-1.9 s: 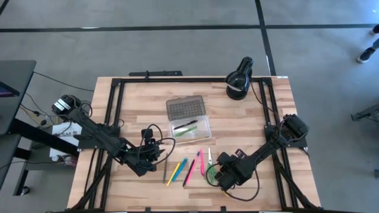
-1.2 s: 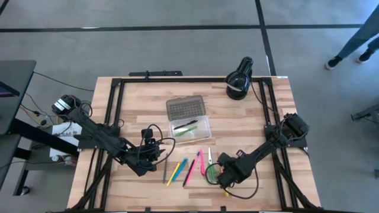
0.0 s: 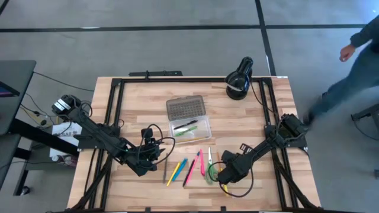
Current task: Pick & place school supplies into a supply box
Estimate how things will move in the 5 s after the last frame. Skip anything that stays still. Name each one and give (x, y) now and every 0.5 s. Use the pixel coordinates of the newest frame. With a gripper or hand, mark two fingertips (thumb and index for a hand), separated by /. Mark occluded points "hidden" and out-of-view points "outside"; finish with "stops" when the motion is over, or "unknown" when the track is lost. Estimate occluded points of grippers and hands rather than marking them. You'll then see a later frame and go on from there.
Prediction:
robot's left gripper: (164, 143)/(165, 148) (164, 142)/(165, 147) (164, 142)/(165, 147) (164, 142)/(165, 147) (163, 141)/(164, 146) (163, 143)/(164, 148) (162, 149)/(163, 154) (169, 161)/(168, 166) (170, 163)/(170, 168) (170, 165)/(169, 170) (164, 165)/(163, 170)
robot's right gripper: (239, 161)/(239, 160) (237, 157)/(237, 156) (220, 144)/(220, 144) (199, 129)/(199, 128) (194, 124)/(194, 124) (193, 126)/(194, 122) (199, 130)/(199, 125) (210, 133)/(210, 128) (214, 137)/(215, 132) (216, 138)/(217, 133) (216, 135)/(217, 130)

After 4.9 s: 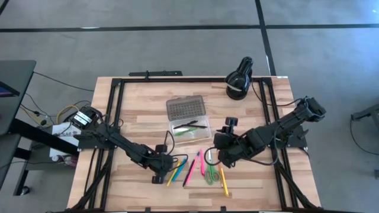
gray pen: (165, 168) (165, 168) hidden hidden hidden hidden hidden hidden hidden (167, 156) (172, 148)
robot's left gripper: (165, 165)/(165, 170) (161, 163)/(160, 168) (153, 161)/(155, 165) (151, 164)/(153, 168) (150, 165)/(153, 169) (147, 167)/(148, 171) (145, 169)/(146, 172) (147, 170)/(147, 170) (148, 168)/(148, 169) (158, 160)/(158, 160) (177, 136)/(177, 136)

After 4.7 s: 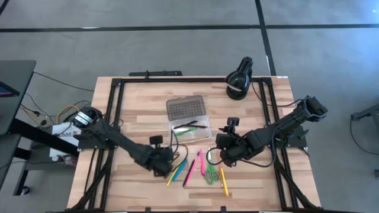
gray pen: (167, 156) (176, 143) (185, 130) stops
thick yellow marker: (224, 182) (224, 182) (224, 182) (224, 182) (224, 182) (224, 182) hidden hidden hidden hidden (233, 182)
robot's left gripper: (165, 153)/(165, 153) (184, 129)/(184, 129) (187, 124)/(187, 125) (187, 121)/(187, 126) (178, 138)/(177, 143) (174, 148)/(173, 153) (173, 152)/(172, 157) stops
robot's right gripper: (218, 134)/(219, 129) (220, 138)/(221, 133) (222, 141)/(223, 136) (220, 145)/(222, 141) (225, 166)/(227, 162) (222, 177)/(225, 173) (223, 181)/(225, 176) (225, 181)/(228, 177) (228, 179)/(231, 176) (234, 179)/(237, 175) (235, 178)/(237, 175)

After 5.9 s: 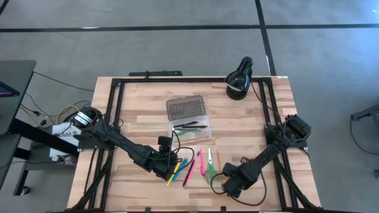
hand on the left: outside outside (358, 133)/(355, 137) (339, 115)/(339, 121) (351, 64)/(350, 67) (363, 12)/(360, 14) outside outside outside outside outside
robot's left gripper: (173, 152)/(172, 157) (173, 152)/(173, 157) (173, 152)/(173, 157) (173, 152)/(172, 157) (172, 153)/(171, 157) (167, 154)/(167, 159) (164, 160)/(164, 165) (163, 161)/(163, 167) (165, 159)/(166, 164) (175, 161)/(175, 166) (176, 162)/(177, 167)
robot's right gripper: (237, 180)/(238, 177) (237, 179)/(238, 177) (238, 178)/(238, 177) (236, 175)/(237, 175) (235, 164)/(235, 164) (220, 149)/(220, 149) (198, 129)/(198, 128) (192, 125)/(192, 124) (194, 126)/(195, 122) (204, 132)/(205, 127) (216, 139)/(216, 134)

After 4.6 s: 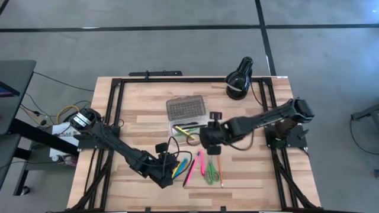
thin yellow pen: (174, 174) (174, 174) (174, 174) (173, 174) (173, 173) (171, 170) (169, 167) (171, 159) hidden (185, 127) (186, 130)
robot's left gripper: (175, 160)/(176, 165) (176, 163)/(177, 169) (177, 161)/(178, 166) (178, 165)/(179, 170) (174, 165)/(174, 170) (171, 166)/(171, 168) (170, 165)/(170, 166) (173, 156)/(173, 156) (185, 139)/(185, 140) (188, 126)/(188, 127) (188, 123)/(189, 127)
robot's right gripper: (206, 134)/(207, 129) (220, 140)/(220, 135) (235, 144)/(236, 138) (242, 152)/(243, 146) (241, 151)/(243, 146) (241, 152)/(242, 147) (241, 152)/(242, 147) (241, 152)/(242, 147) (240, 152)/(241, 147) (240, 153)/(241, 148) (236, 153)/(238, 148)

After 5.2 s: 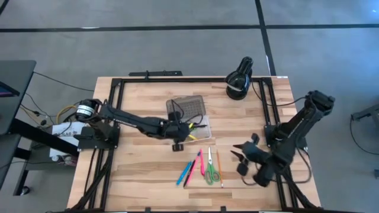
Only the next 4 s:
orange pencil: (220, 169) (220, 169) (220, 169) (220, 169) (224, 168) (229, 168) (233, 168) (235, 168) (237, 169)
hand on the left: outside outside outside outside outside outside outside (225, 8)/(228, 9) (173, 10)/(175, 13)
robot's left gripper: (185, 128)/(186, 133) (175, 142)/(175, 147) (173, 148)/(174, 154) stops
robot's right gripper: (231, 151)/(233, 146) (222, 151)/(224, 147) (218, 158)/(221, 155) (217, 161)/(220, 158) (224, 162)/(227, 159) (228, 161)/(230, 158) (232, 163)/(234, 159) (237, 170)/(240, 167) (238, 169)/(239, 168)

